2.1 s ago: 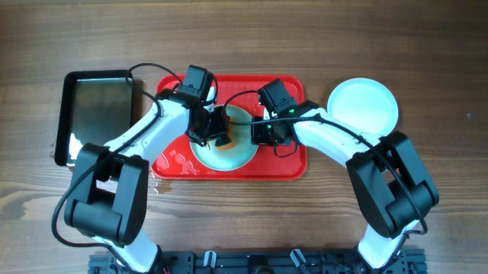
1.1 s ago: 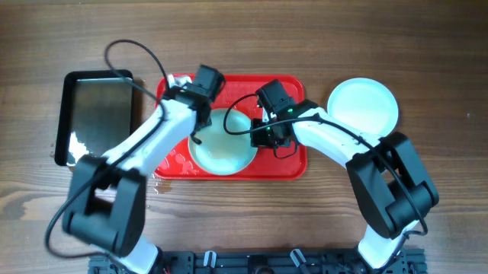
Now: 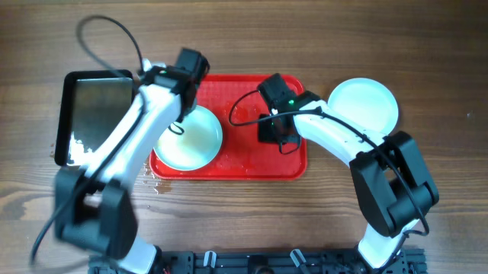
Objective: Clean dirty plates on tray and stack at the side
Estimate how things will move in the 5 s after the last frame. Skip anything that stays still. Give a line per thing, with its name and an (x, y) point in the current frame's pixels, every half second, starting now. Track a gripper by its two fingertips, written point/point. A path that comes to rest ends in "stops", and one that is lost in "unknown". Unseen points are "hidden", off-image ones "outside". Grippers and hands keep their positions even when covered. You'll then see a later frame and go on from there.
pale green plate: (188, 138) (195, 141) (203, 140) (204, 136) (218, 134) (233, 132) (231, 134) (247, 129) (285, 101) (280, 93) (291, 104)
green and orange sponge: hidden hidden (183, 134) hidden (172, 127) (174, 131) (175, 136) (172, 135) (172, 135) (173, 136) (162, 131)
robot's left gripper: (150, 110)/(150, 110) (143, 111)/(144, 111) (190, 130)/(190, 130) (203, 143)/(203, 143) (146, 114)/(146, 114) (169, 129)/(170, 129) (170, 129)/(170, 129) (163, 131)/(164, 131) (164, 131)/(164, 130) (164, 129)/(165, 129) (169, 130)/(169, 130)
robot's right gripper: (269, 137)/(270, 137) (209, 144)/(225, 143) (242, 137)/(242, 137) (239, 137)/(240, 137) (243, 138)/(243, 138) (271, 89)/(284, 85) (255, 135)/(268, 133) (271, 136)/(271, 136) (312, 86)/(312, 86) (298, 79)/(298, 79) (395, 79)/(395, 79)

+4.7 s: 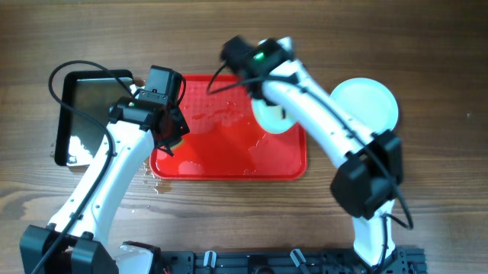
pale green plate: (276, 103) (305, 105) (334, 107) (363, 110) stops
green and orange sponge: (174, 136) (151, 127) (128, 118) (105, 109) (100, 111) (94, 113) (90, 114) stops
robot's left gripper: (167, 130)/(167, 129) (170, 127)/(170, 127) (171, 123)/(171, 123) (93, 103)/(93, 103) (72, 90)/(100, 65) (93, 122)/(125, 97) stops
robot's right gripper: (304, 86)/(304, 86) (413, 106)/(413, 106) (363, 99)/(386, 112) (269, 116)/(302, 118) (263, 125)/(302, 123) (315, 174)/(362, 164) (348, 150)/(397, 152) (361, 144)/(394, 152) (343, 140)/(374, 136) (347, 140)/(390, 136) (352, 139)/(394, 137)

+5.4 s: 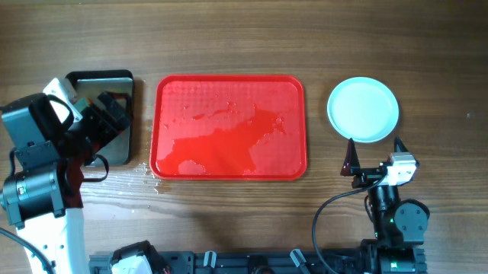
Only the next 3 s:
robot's left gripper: (94, 122)/(125, 97) (130, 142)/(167, 141) (128, 143)/(167, 144) (121, 147)/(163, 146) (116, 147)/(159, 146) stops

